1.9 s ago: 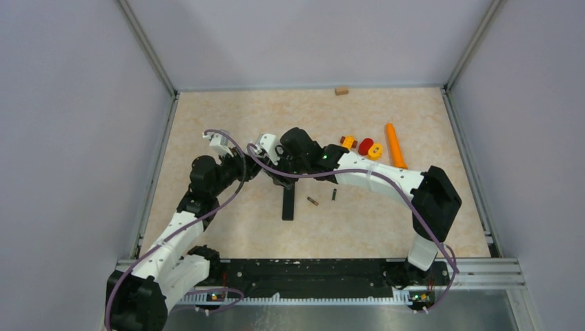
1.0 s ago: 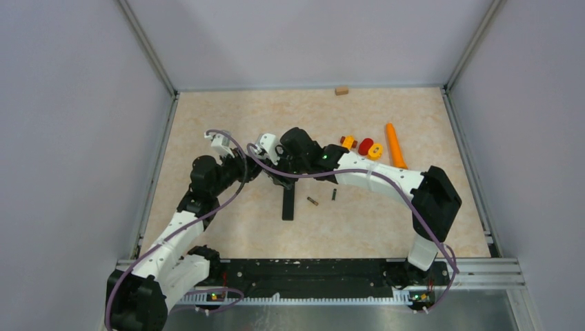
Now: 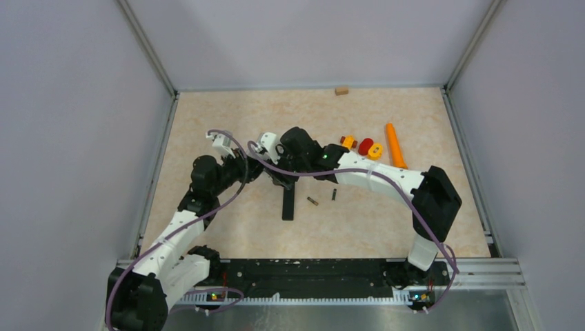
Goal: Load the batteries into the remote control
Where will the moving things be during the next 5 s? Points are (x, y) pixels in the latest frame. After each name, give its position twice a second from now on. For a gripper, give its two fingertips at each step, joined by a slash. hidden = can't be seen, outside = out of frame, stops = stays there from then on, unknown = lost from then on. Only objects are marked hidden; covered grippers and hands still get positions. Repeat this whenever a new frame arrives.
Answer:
white remote with red face: (260, 162) (260, 162) (261, 163) (261, 163) (261, 163) (261, 162) (261, 160) (260, 156) stops
robot's left gripper: (265, 162)/(268, 162) (266, 163)/(269, 163) (266, 165)/(268, 164) (266, 164)/(267, 162) (265, 164)/(266, 161) (264, 162)/(265, 160) (264, 160)/(264, 158) (263, 153)/(263, 150) (263, 151)/(263, 148) (256, 143)/(255, 141) (264, 147)/(264, 145)
robot's right gripper: (275, 181)/(280, 170) (275, 180)/(281, 170) (275, 181)/(282, 171) (274, 179)/(283, 167) (268, 180)/(283, 162) (268, 175)/(286, 161) (274, 167)/(292, 168) (273, 161)/(282, 165) (272, 159)/(275, 161) (263, 150)/(264, 152) (264, 152)/(268, 155)

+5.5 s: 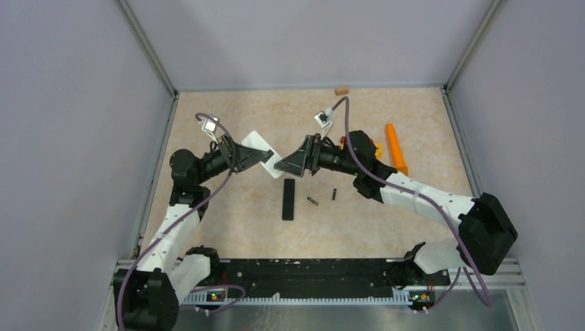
white remote with red face: (263, 155) (265, 162) (266, 165) (266, 159) (266, 154) hidden hidden hidden (314, 149) stops
robot's left gripper: (267, 152)/(268, 152) (269, 161)/(270, 161) (269, 163)/(270, 164) (268, 161)/(269, 162) (251, 154)/(265, 150) (225, 172)/(245, 159) (231, 181)/(250, 168) (236, 185)/(255, 173) (262, 199)/(284, 193) (281, 192)/(300, 190) (284, 191)/(293, 190)
robot's right gripper: (275, 164)/(284, 160) (276, 175)/(284, 163) (272, 179)/(274, 173) (269, 175)/(270, 174) (284, 155)/(287, 154) (319, 143)/(322, 141) (320, 152)/(324, 149) (303, 164)/(314, 155) (329, 158)/(342, 158) (334, 168)/(346, 169) (330, 177)/(344, 178)

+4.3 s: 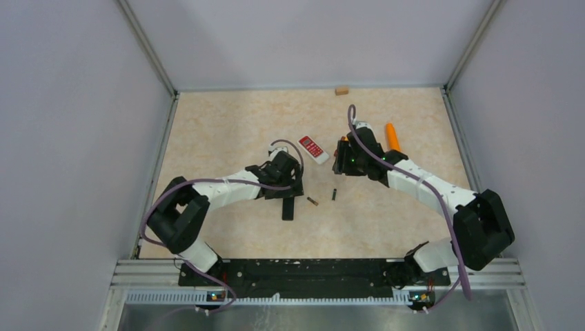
black remote control: (288, 199) (288, 199) (283, 185) (286, 180) (279, 184) (276, 175) (275, 169) (276, 165) (275, 164) (272, 156) (268, 152)
black battery cover: (288, 211) (288, 211) (284, 198) (288, 194) (283, 198) (281, 191) (281, 187) (283, 183) (282, 182) (282, 175) (280, 169)
robot's left gripper: (279, 195)/(300, 192) (284, 191)/(294, 190) (279, 177)/(289, 175) (283, 172)/(292, 168) (270, 174)/(291, 163) (274, 161)/(284, 154) (281, 153)/(283, 150) (281, 151)/(283, 148) (280, 150)/(280, 150) (275, 141)/(275, 141) (271, 137)/(271, 137)
robot's right gripper: (334, 168)/(347, 168) (335, 174)/(347, 175) (305, 190)/(320, 189) (287, 189)/(295, 190) (279, 187)/(280, 187) (276, 179)/(276, 179) (276, 175)/(275, 175) (279, 170)/(279, 170) (278, 163)/(277, 166) (276, 167)/(276, 168) (272, 161)/(272, 161)

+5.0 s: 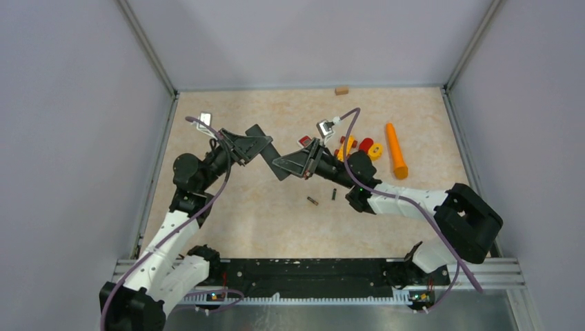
black remote control: (268, 152) (268, 153) (268, 153) (266, 151) (263, 150) (263, 150) (261, 149) (260, 150) (256, 154) (253, 159) (255, 164)
robot's left gripper: (271, 137)/(271, 137) (271, 139)/(272, 138) (264, 134)/(264, 133) (265, 136)/(265, 135) (265, 136)/(266, 135) (262, 135)/(264, 134) (261, 136)/(263, 135) (262, 136)/(263, 136) (256, 138)/(258, 137) (248, 150)/(251, 148) (250, 156)/(253, 155)
robot's right gripper: (272, 161)/(272, 161) (274, 165)/(274, 165) (271, 161)/(271, 163) (270, 162)/(272, 167) (272, 164)/(275, 171) (277, 170)/(278, 174) (276, 171)/(277, 172) (274, 170)/(274, 172) (273, 169)/(273, 170) (276, 163)/(276, 163) (292, 162)/(293, 163)

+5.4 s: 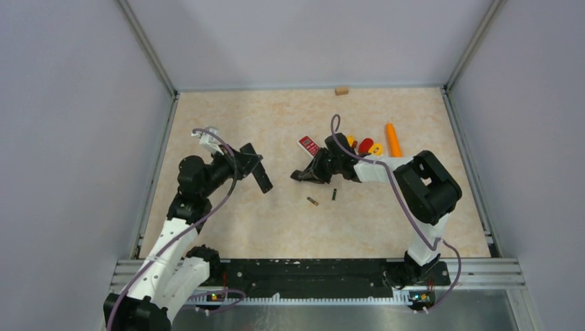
black remote control: (257, 168) (259, 170) (261, 173) (262, 177) (264, 171) (269, 168) (281, 176) stops
small battery: (313, 200) (313, 200) (313, 200) (313, 200) hidden hidden (301, 187) (295, 191) stops
robot's left gripper: (259, 155)/(261, 155) (261, 155)/(263, 156) (267, 161)/(268, 163) (269, 165)/(270, 167) (268, 163)/(269, 165) (273, 156)/(274, 156) (286, 165)/(287, 164) stops
robot's right gripper: (300, 176)/(303, 179) (306, 173)/(318, 176) (310, 199)/(316, 195) (311, 201)/(316, 196) (311, 199)/(312, 199) (311, 174)/(312, 173) (298, 185)/(299, 185) (293, 190)/(294, 190) (292, 190)/(295, 189) (290, 189)/(292, 189) (289, 187)/(291, 187)

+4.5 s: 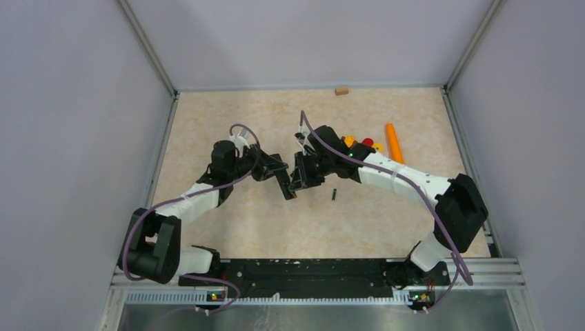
black remote control: (282, 176) (282, 176) (282, 176) (282, 173) (282, 171) (281, 168) stops
small battery: (292, 193) (292, 192) (292, 191) (291, 188) (291, 185) (291, 183) (289, 182) stops
robot's left gripper: (286, 167)/(287, 165) (285, 168)/(287, 166) (285, 167)/(286, 165) (284, 163)/(286, 161) (284, 159)/(285, 157) stops
robot's right gripper: (290, 189)/(292, 189) (289, 187)/(291, 187) (285, 182)/(296, 182) (294, 183)/(309, 189) (288, 175)/(299, 184) (289, 177)/(297, 184) (288, 178)/(293, 182) (287, 176)/(291, 180) (288, 173)/(294, 181) (290, 173)/(295, 180) (290, 171)/(294, 176)

